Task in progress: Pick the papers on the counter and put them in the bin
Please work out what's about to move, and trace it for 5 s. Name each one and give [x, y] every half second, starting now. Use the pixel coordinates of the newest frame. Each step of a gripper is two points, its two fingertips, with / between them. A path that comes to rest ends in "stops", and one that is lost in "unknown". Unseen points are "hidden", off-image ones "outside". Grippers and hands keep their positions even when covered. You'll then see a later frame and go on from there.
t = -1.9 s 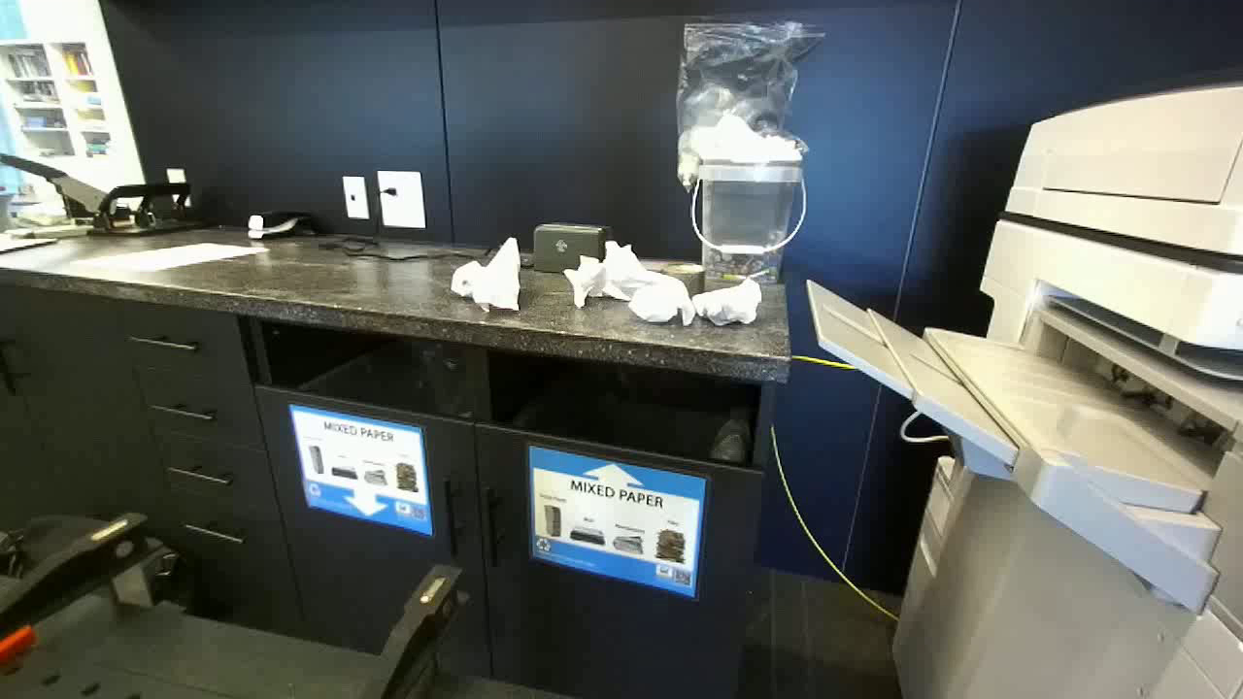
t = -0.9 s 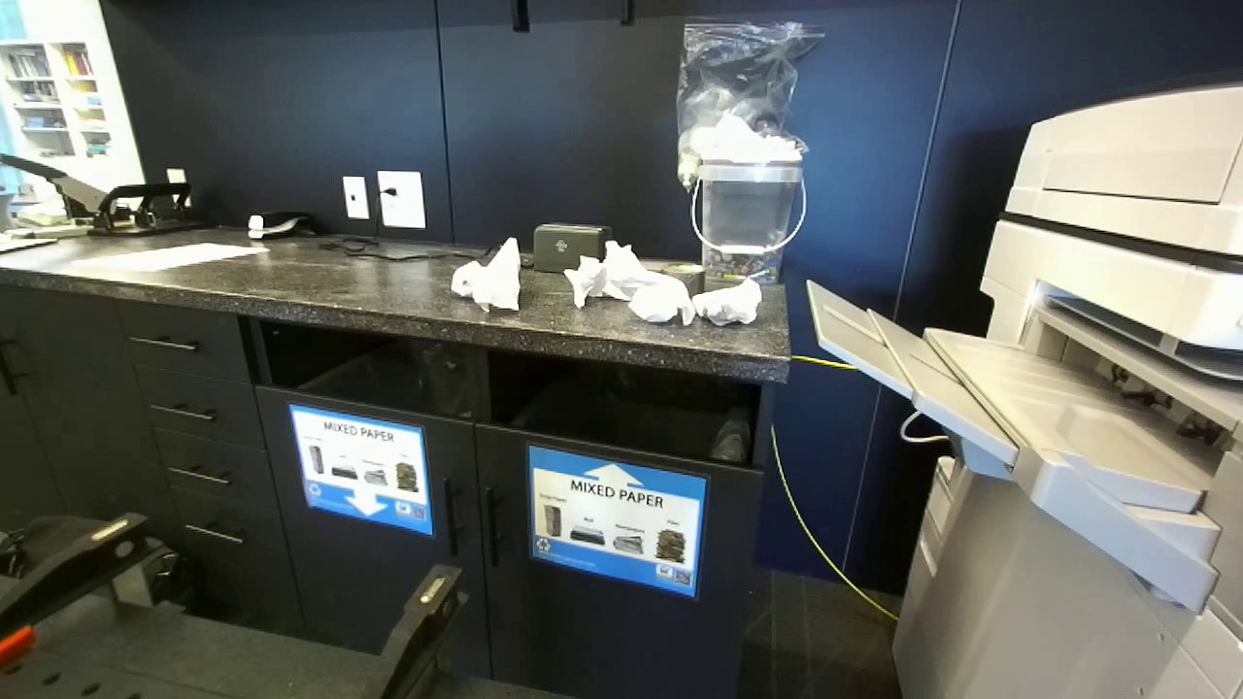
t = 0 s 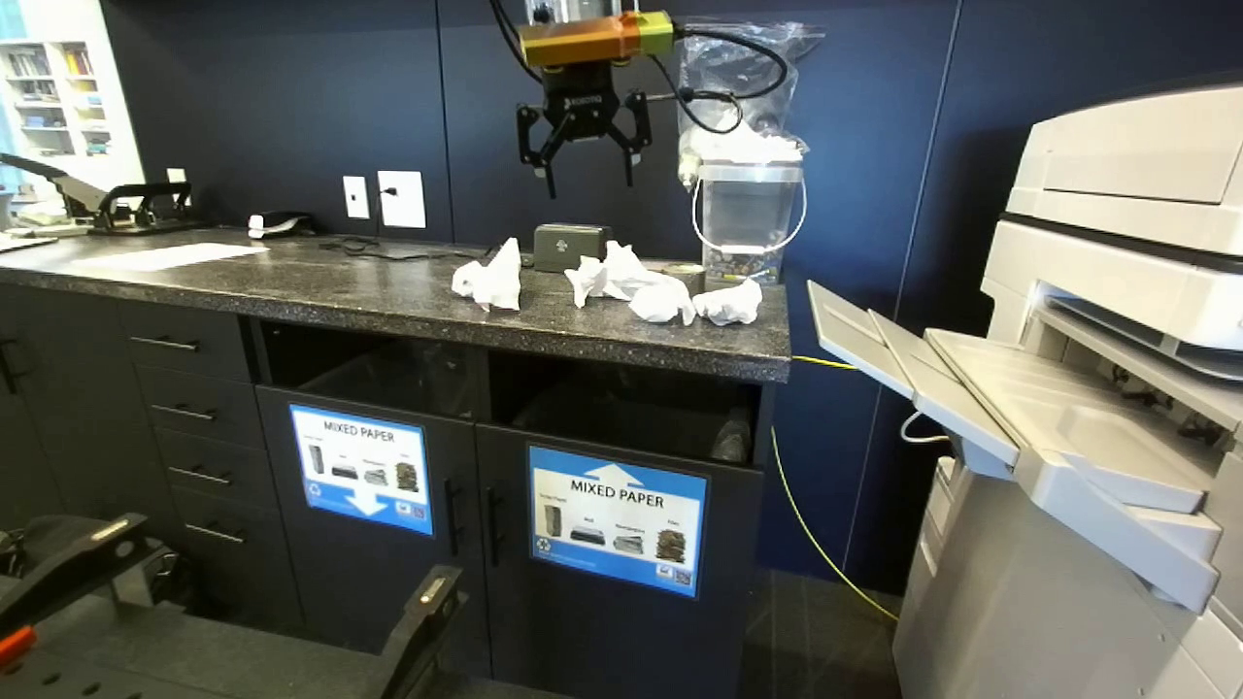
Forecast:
crumpled white paper: [660, 299] [660, 299] [660, 299] [663, 299] [680, 297] [694, 295] [672, 299] [641, 274] [611, 248] [580, 226] [543, 253]
gripper: [628, 186]/[559, 198] [660, 236]/[603, 251] [675, 261]/[626, 280] [690, 273]/[645, 294] [703, 283]/[660, 303] [696, 298]/[676, 306] [669, 306]/[660, 308] [658, 291]/[648, 291] [637, 262]/[627, 262] [602, 241]/[594, 241] [566, 263]/[556, 263]

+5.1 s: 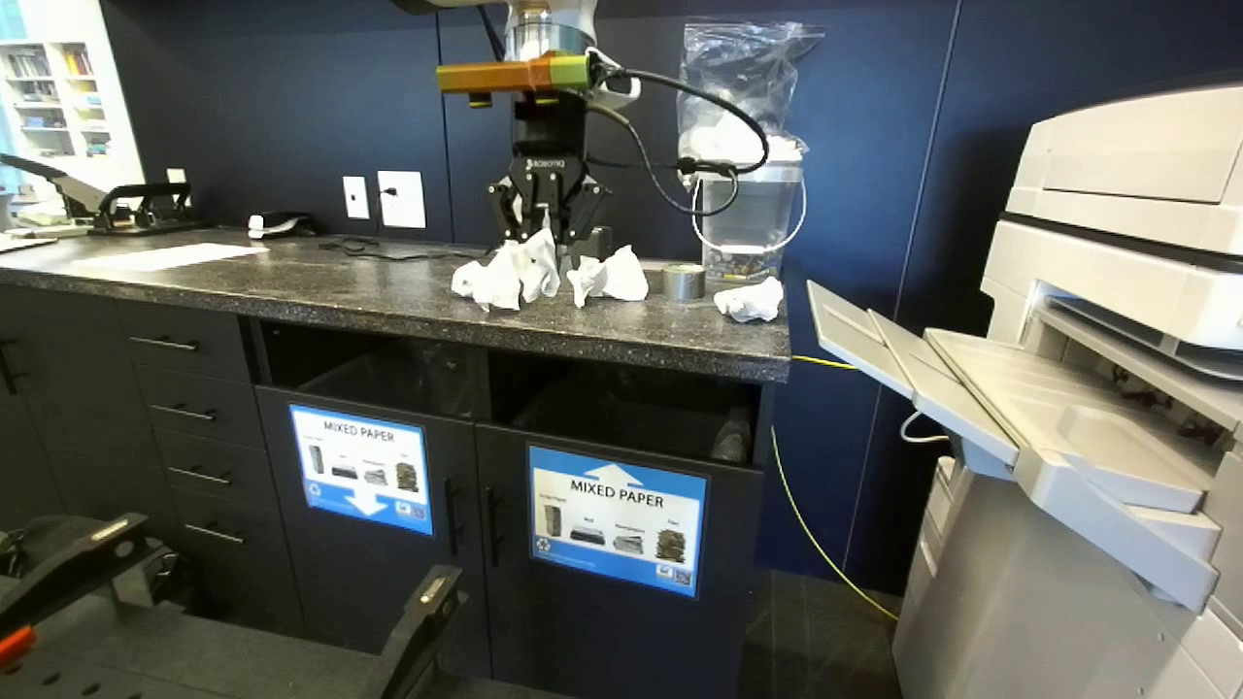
crumpled white paper: [532, 266] [516, 326] [510, 354] [506, 379] [517, 414] [545, 438] [559, 437] hidden [594, 437] hidden hidden
gripper: [556, 279]/[546, 278] [539, 338]/[528, 337] [538, 352]/[528, 350] [508, 380]/[497, 378] [532, 411]/[521, 409] [551, 432]/[540, 434] [566, 424]/[556, 426] [590, 443]/[581, 443] [601, 433]/[592, 431] [609, 408]/[601, 405] [604, 412]/[596, 409]

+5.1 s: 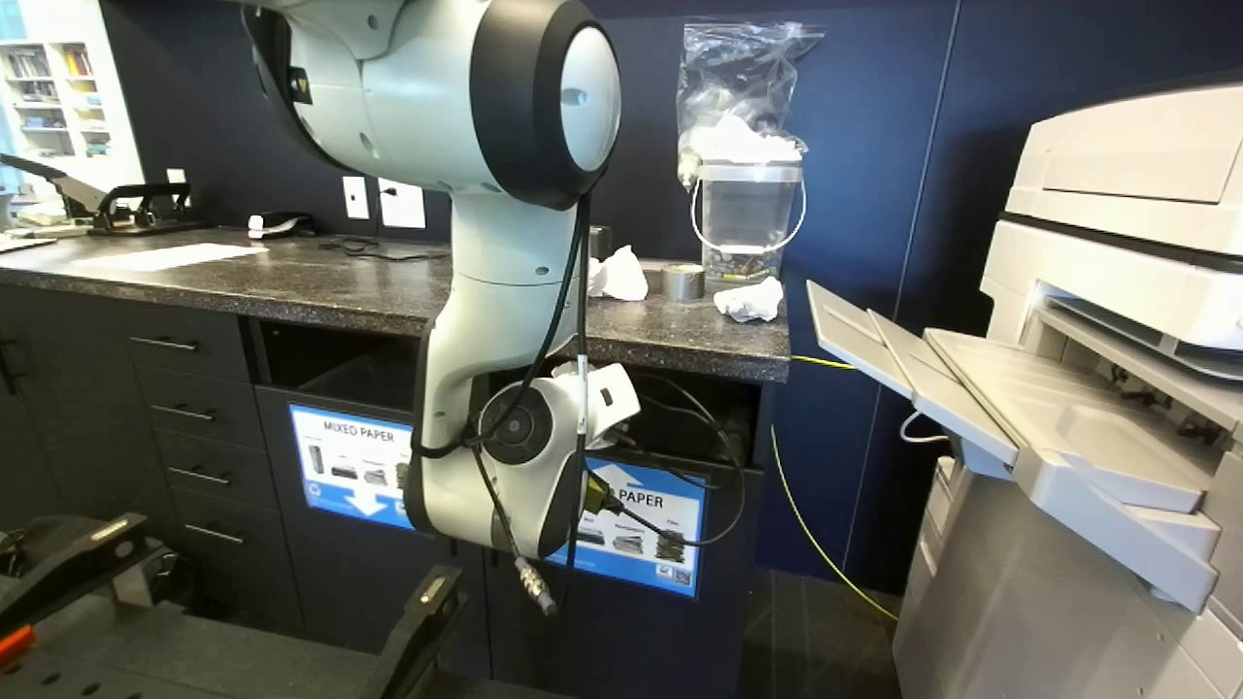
gripper: [603, 410]/[595, 407] [595, 398]/[588, 395] [586, 397]/[579, 393] [592, 402]/[577, 394] [598, 429]/[557, 412] [607, 433]/[559, 419] [607, 435]/[558, 427] [602, 434]/[553, 429] [617, 415]/[567, 408] [645, 428]/[593, 418] [647, 391]/[592, 382]

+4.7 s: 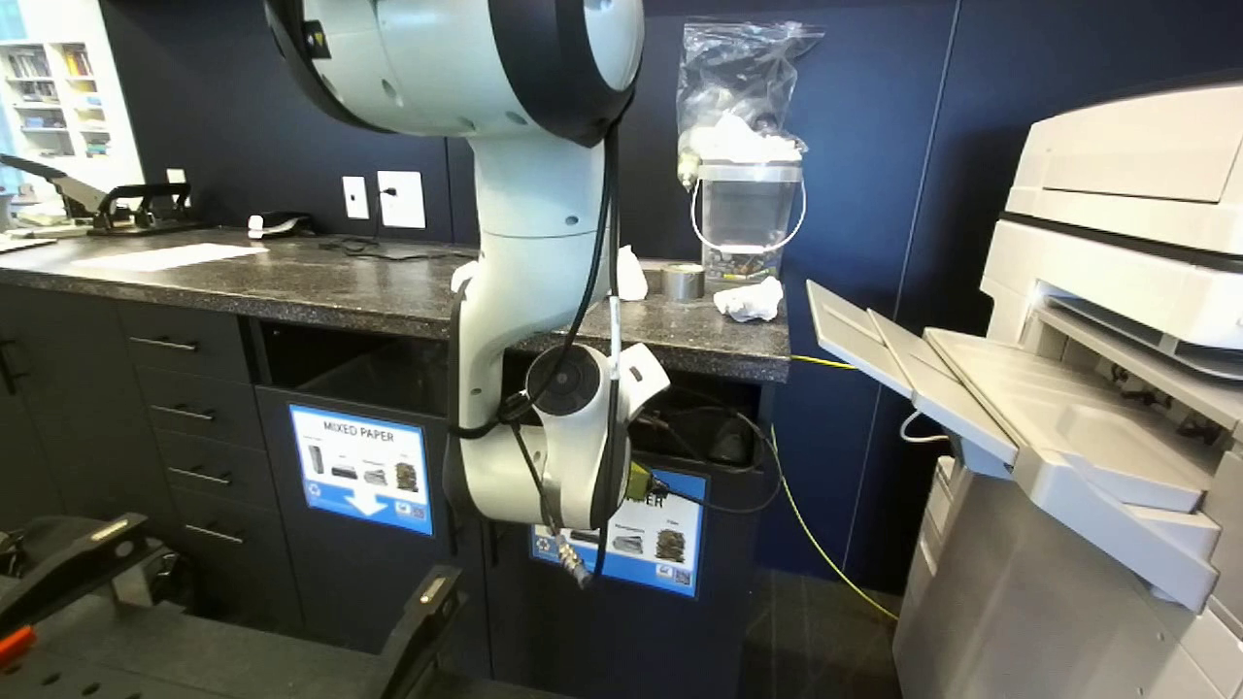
gripper: [646, 424]/[592, 414] [653, 392]/[596, 383] [642, 375]/[579, 376] [607, 283]/[539, 294] [547, 232]/[482, 236] [497, 251]/[434, 252] [504, 235]/[446, 236] [511, 263]/[457, 263] [525, 279]/[474, 279] [525, 287]/[484, 287] [513, 289]/[498, 289]

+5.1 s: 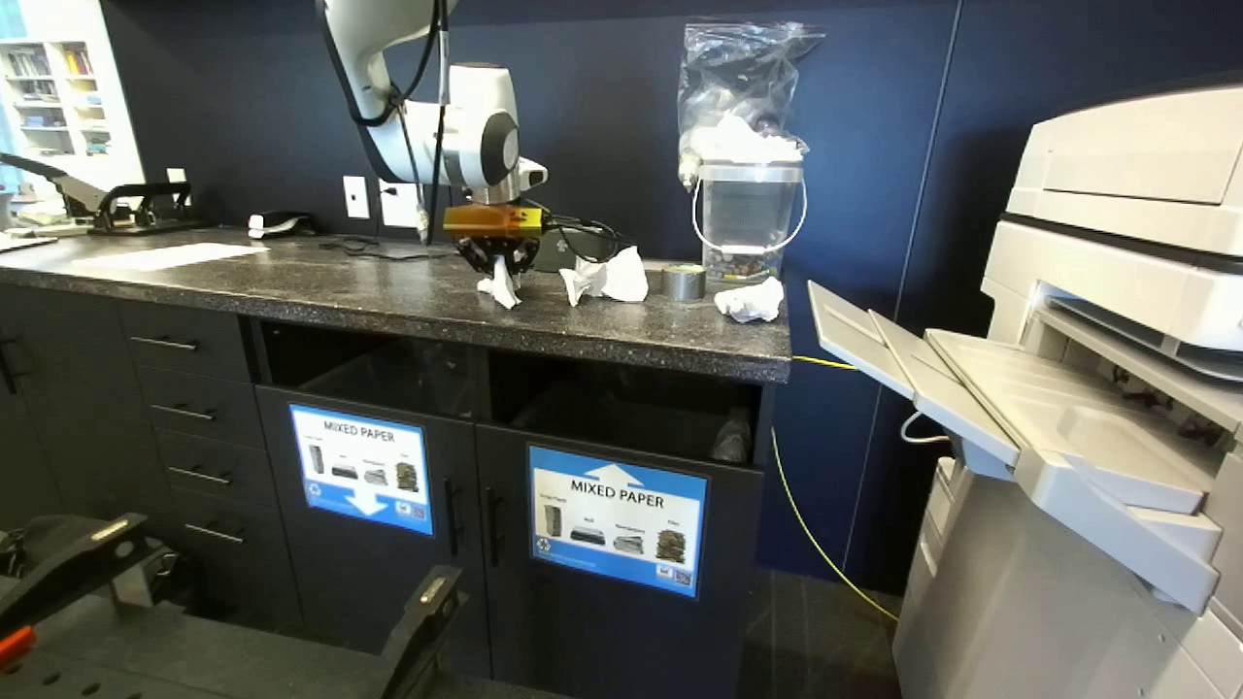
crumpled white paper: [499, 284] [506, 284] [520, 286] [541, 291] [548, 297] [533, 316] [510, 354] [485, 394] [479, 423] [488, 444] hidden
gripper: [511, 289]/[500, 289] [516, 293]/[508, 294] [533, 296]/[525, 297] [556, 305]/[548, 307] [568, 310]/[558, 311] [548, 328]/[537, 328] [524, 371]/[512, 371] [496, 402]/[485, 401] [487, 415]/[477, 414] [504, 420]/[494, 419] [532, 417]/[524, 415]

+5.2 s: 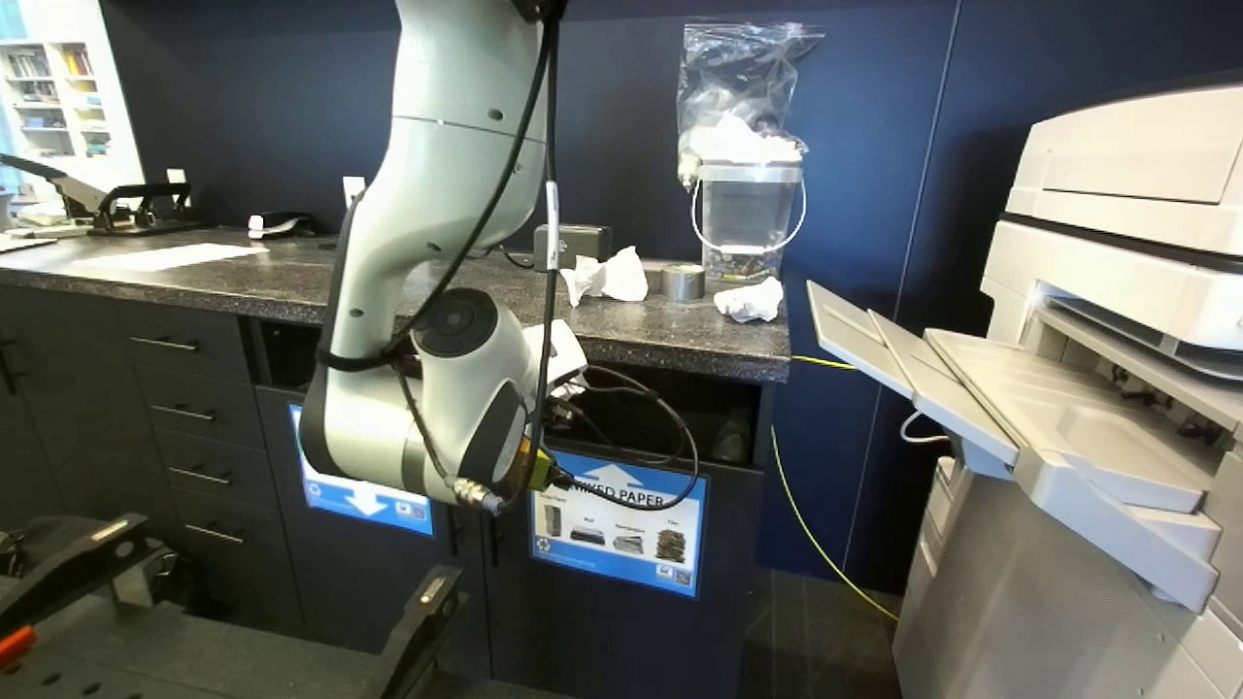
crumpled white paper: hidden [555, 439] [563, 424] [566, 409] [560, 410] [555, 414] [551, 409] [547, 405] [541, 408] [535, 412] [532, 414]
gripper: [542, 419]/[534, 417] [567, 420]/[560, 417] [578, 410]/[571, 407] [581, 380]/[575, 377] [575, 377]/[569, 374] [564, 388]/[558, 386] [555, 379]/[551, 378] [557, 372]/[553, 371] [548, 397]/[543, 396] [544, 394]/[541, 393] [549, 386]/[542, 383]

